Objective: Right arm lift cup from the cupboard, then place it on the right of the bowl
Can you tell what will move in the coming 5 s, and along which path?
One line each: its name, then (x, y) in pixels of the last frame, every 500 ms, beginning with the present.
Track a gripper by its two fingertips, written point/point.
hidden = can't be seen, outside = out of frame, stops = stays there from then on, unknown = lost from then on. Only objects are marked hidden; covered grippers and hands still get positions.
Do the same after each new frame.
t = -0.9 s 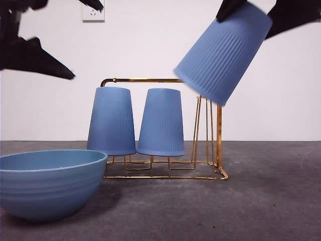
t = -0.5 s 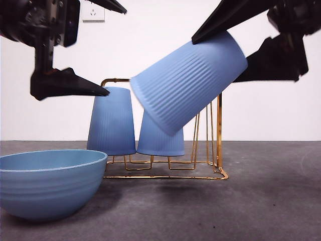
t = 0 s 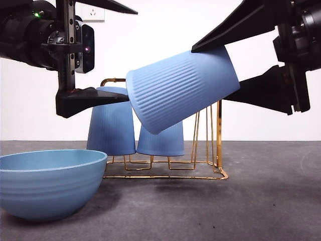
blue ribbed cup: (181, 88) (150, 92) (141, 82) (161, 77) (170, 88) (169, 110) (162, 142) (165, 159) (168, 161) stops
left gripper: (137, 13)/(130, 98) (142, 28)/(134, 82) (142, 47)/(139, 59) (162, 45)/(158, 54) (178, 57)/(174, 65) (187, 84)/(181, 90) (184, 128)/(178, 127) (201, 145)/(179, 140) (239, 113)/(178, 112) outside outside
right gripper: (192, 51)/(218, 98) (163, 57)/(189, 105) (159, 52)/(191, 108) (198, 59)/(226, 114) (252, 55)/(287, 107) (282, 53)/(320, 103) outside outside outside outside outside

